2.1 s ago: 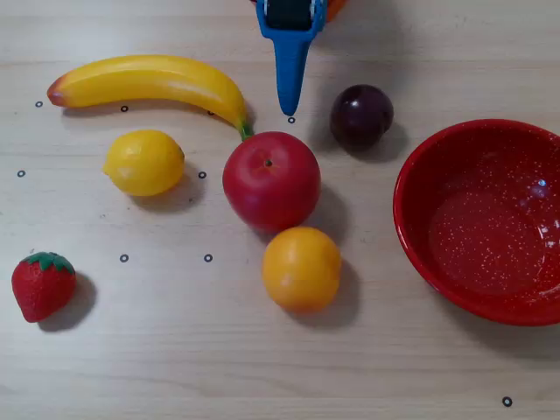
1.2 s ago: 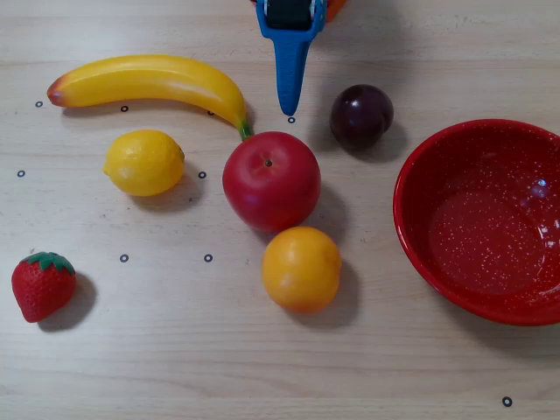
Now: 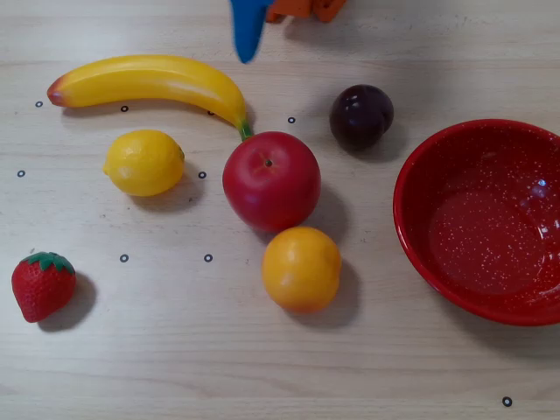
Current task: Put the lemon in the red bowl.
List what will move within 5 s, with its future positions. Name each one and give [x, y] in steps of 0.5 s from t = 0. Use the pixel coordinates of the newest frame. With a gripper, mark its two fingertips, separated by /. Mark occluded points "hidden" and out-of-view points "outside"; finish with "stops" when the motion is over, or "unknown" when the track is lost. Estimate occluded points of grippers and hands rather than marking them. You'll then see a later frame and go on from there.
blue robot gripper: [246, 62]/[248, 59] [198, 53]/[204, 43] [143, 92]/[163, 41] [122, 139]/[147, 59] [122, 176]/[144, 89] [122, 212]/[141, 118] [125, 232]/[141, 132] [130, 241]/[142, 136] [137, 243]/[143, 138] [147, 233]/[143, 138] [144, 217]/[137, 140]

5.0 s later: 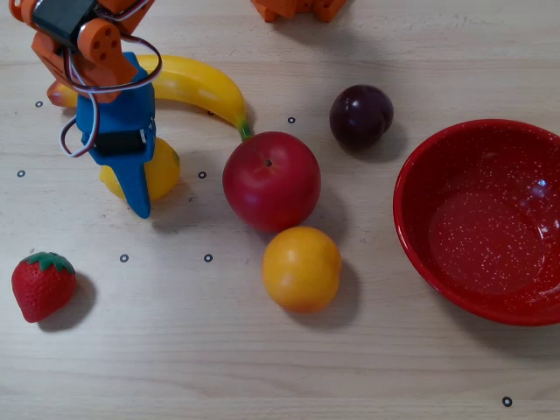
yellow lemon: [141, 168] [151, 147] [176, 107] [278, 96] [443, 86] [508, 126] [520, 189] [520, 228] [504, 237] [495, 239] [493, 232]
blue robot gripper: [144, 217]/[137, 140] [157, 195]/[148, 122] [175, 162]/[172, 85] [283, 153]/[277, 79] [471, 140]/[426, 81] [551, 171]/[478, 124] [558, 197]/[482, 157] [494, 178]/[459, 160] [394, 141]/[391, 135] [342, 126]/[340, 120] [316, 125]/[316, 119]

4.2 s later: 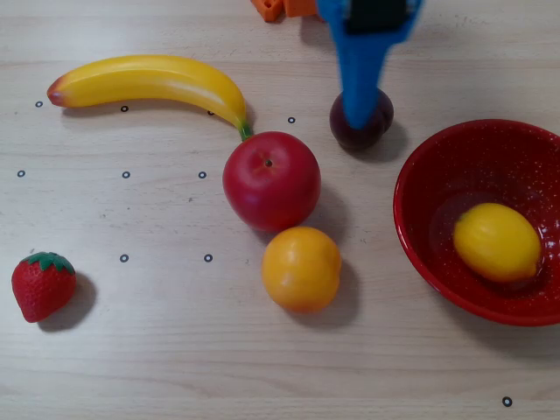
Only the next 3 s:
yellow lemon: [497, 242] [494, 236] [492, 230] [489, 223] [491, 223] [494, 224] [496, 224]
blue robot gripper: [357, 127]/[355, 121] [332, 125]/[330, 120] [306, 124]/[306, 118] [281, 123]/[281, 117] [282, 120]/[282, 115] [283, 117]/[283, 112] [283, 114]/[283, 109]

